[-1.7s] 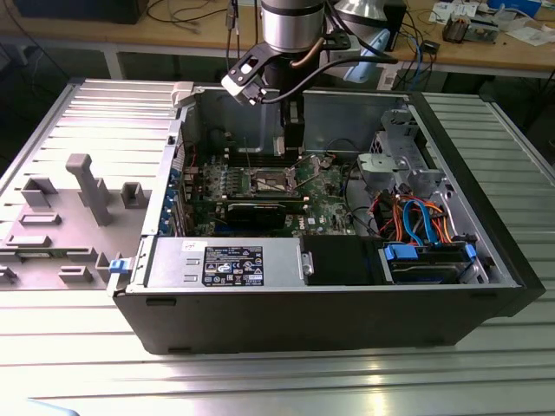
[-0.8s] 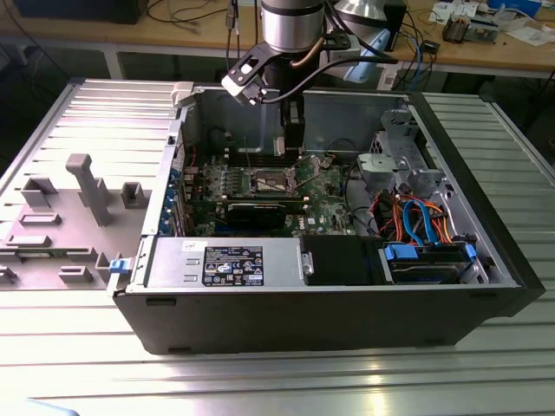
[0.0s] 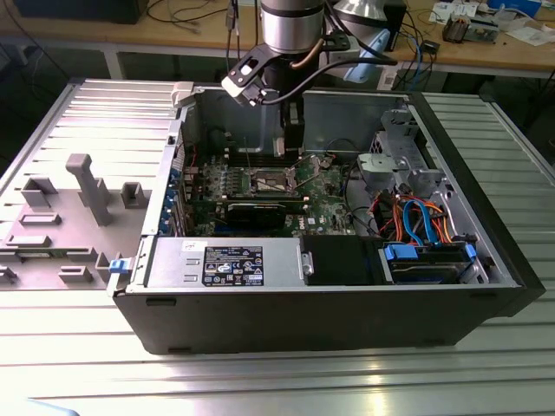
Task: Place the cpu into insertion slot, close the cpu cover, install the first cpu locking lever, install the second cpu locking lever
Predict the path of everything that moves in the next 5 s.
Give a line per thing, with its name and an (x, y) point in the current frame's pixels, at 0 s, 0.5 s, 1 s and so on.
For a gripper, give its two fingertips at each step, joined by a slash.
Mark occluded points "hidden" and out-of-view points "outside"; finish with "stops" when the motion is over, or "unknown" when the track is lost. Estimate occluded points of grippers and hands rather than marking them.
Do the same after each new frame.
square silver CPU: (287, 146) (286, 149) (284, 151) (282, 153) (280, 155) (278, 158) (276, 161) (273, 164) (271, 167) (271, 169) (271, 172)
gripper: (290, 168)/(288, 150) (288, 171)/(286, 153) (286, 172)/(284, 154) (285, 173)/(283, 155) (284, 175)/(282, 158) (276, 178)/(275, 161) (274, 182)/(274, 164) (273, 185)/(272, 168) (272, 188)/(271, 171) (272, 191)/(271, 174) (271, 195)/(270, 178)

